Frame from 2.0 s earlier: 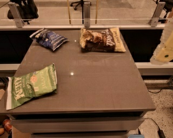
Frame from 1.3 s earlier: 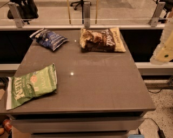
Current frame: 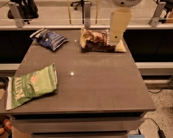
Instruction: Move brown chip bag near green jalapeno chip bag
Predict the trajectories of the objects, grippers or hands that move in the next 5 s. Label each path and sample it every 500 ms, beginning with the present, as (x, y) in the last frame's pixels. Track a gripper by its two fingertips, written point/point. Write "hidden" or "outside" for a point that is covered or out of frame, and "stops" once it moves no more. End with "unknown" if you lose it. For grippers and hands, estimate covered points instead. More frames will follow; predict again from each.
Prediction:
robot gripper: (114, 44)/(115, 28) (106, 48)/(107, 31) (100, 50)/(101, 32) (99, 51)/(99, 33) (99, 51)/(99, 34) (99, 51)/(98, 34) (98, 50)/(97, 33) (98, 52)/(97, 35) (98, 54)/(97, 36) (98, 54)/(98, 37) (98, 49)/(98, 41)

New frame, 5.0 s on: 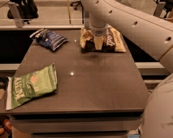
brown chip bag: (102, 40) (102, 41) (101, 40) (96, 38) (89, 40) (80, 43) (74, 49) (71, 56) (69, 61) (69, 63) (70, 67)
robot gripper: (98, 49)/(98, 41) (99, 46)/(99, 42) (100, 43)/(100, 40) (96, 40)/(96, 37) (90, 41)/(89, 38) (82, 44)/(82, 41) (78, 50)/(77, 47) (76, 56)/(75, 53) (74, 61)/(73, 58) (75, 64)/(73, 59) (79, 70)/(71, 54)

